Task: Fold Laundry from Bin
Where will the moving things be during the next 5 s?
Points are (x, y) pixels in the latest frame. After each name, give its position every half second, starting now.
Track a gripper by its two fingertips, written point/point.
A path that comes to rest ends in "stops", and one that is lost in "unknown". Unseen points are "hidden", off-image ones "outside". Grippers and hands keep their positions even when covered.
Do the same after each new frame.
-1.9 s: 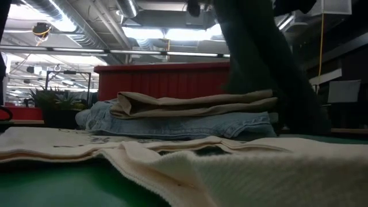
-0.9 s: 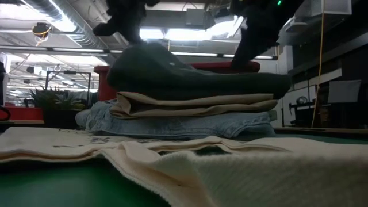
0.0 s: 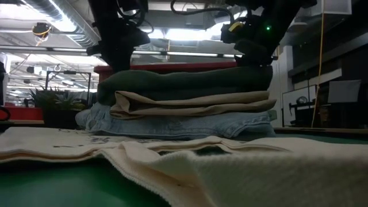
dark green folded shorts: (184, 85) (184, 85) (184, 85) (184, 85) (184, 86) (184, 86) (184, 86) (183, 87) (183, 88) (182, 91) (181, 92)
left gripper: (121, 76)/(125, 77) (116, 77)/(128, 77) (114, 78)/(127, 78) (119, 82)/(131, 82) (123, 87)/(136, 87) (125, 90)/(139, 90) (122, 85)/(133, 85) (120, 80)/(127, 80) (117, 78)/(122, 78) (114, 80)/(119, 79) (114, 76)/(120, 75)
right gripper: (243, 77)/(247, 78) (240, 75)/(250, 76) (231, 65)/(239, 68) (238, 73)/(247, 75) (246, 80)/(254, 81) (251, 85)/(260, 86) (248, 82)/(255, 83) (244, 78)/(250, 79) (244, 77)/(249, 79) (248, 81)/(253, 82) (246, 78)/(252, 79)

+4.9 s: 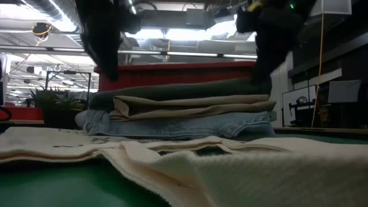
left gripper: (112, 81)/(116, 81) (125, 54)/(135, 52) (132, 71)/(141, 71) (129, 90)/(143, 91) (131, 94)/(146, 94) (134, 77)/(146, 77) (134, 38)/(143, 34) (136, 18)/(144, 11) (139, 19)/(147, 12) (141, 22)/(153, 16) (138, 38)/(163, 37)
right gripper: (251, 84)/(257, 85) (227, 52)/(234, 55) (223, 73)/(232, 75) (225, 92)/(238, 94) (227, 95)/(241, 96) (242, 76)/(250, 77) (248, 44)/(256, 48) (245, 25)/(254, 30) (230, 19)/(242, 26) (218, 16)/(232, 24) (215, 21)/(225, 31)

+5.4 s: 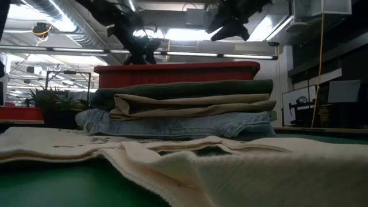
black Puma shorts: hidden hidden hidden hidden hidden hidden hidden (174, 79) (187, 63) (196, 49) (200, 43)
left gripper: (136, 67)/(158, 67) (137, 79)/(160, 78) (137, 82)/(159, 80) (139, 87)/(158, 85) (144, 94)/(156, 92) (148, 90)/(152, 90) (155, 72)/(158, 72) (164, 53)/(167, 52) (173, 32)/(174, 30) (184, 11)/(186, 9) (190, 3)/(191, 1)
right gripper: (206, 32)/(211, 40) (194, 33)/(200, 41) (192, 33)/(198, 42) (191, 33)/(197, 42) (192, 33)/(197, 42) (196, 30)/(201, 39) (210, 20)/(216, 29) (216, 17)/(223, 24) (216, 14)/(225, 21) (205, 8)/(210, 16) (198, 8)/(203, 20)

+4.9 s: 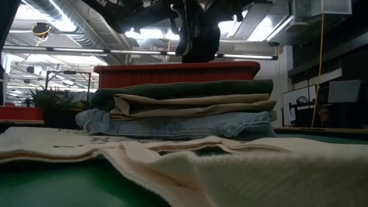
black Puma shorts: (199, 44) (202, 40) (203, 39) (205, 39) (212, 36) (233, 36) (233, 36) (232, 36) (224, 38) (216, 40) (214, 40)
left gripper: (190, 3)/(191, 1) (190, 2)/(191, 1) (188, 2)/(190, 1) (188, 3)/(189, 1) (189, 7)/(185, 1) (201, 5)/(189, 1) outside outside outside (208, 32)/(209, 10) (218, 46)/(221, 23)
right gripper: (198, 8)/(204, 21) (196, 7)/(200, 17) (197, 6)/(199, 11) (198, 5)/(200, 7) outside outside outside outside outside outside outside

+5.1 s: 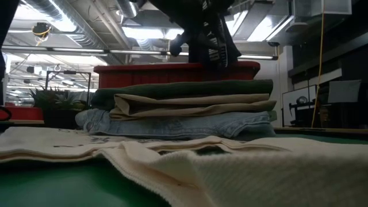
black Puma shorts: (214, 40) (213, 40) (213, 40) (213, 40) (213, 40) (213, 40) (213, 40) (212, 39) (211, 37) (212, 34) (219, 34)
left gripper: (220, 48)/(223, 25) (208, 60)/(215, 40) (208, 61)/(214, 41) (209, 61)/(215, 41) (209, 61)/(215, 40) (207, 62)/(213, 42) (208, 59)/(213, 47) (210, 57)/(212, 52) outside outside outside

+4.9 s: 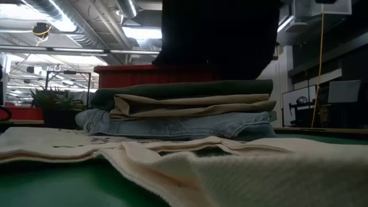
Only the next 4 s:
black Puma shorts: (220, 33) (217, 39) (222, 41) (223, 44) (213, 56) (194, 70) (184, 81) (184, 97) (184, 103)

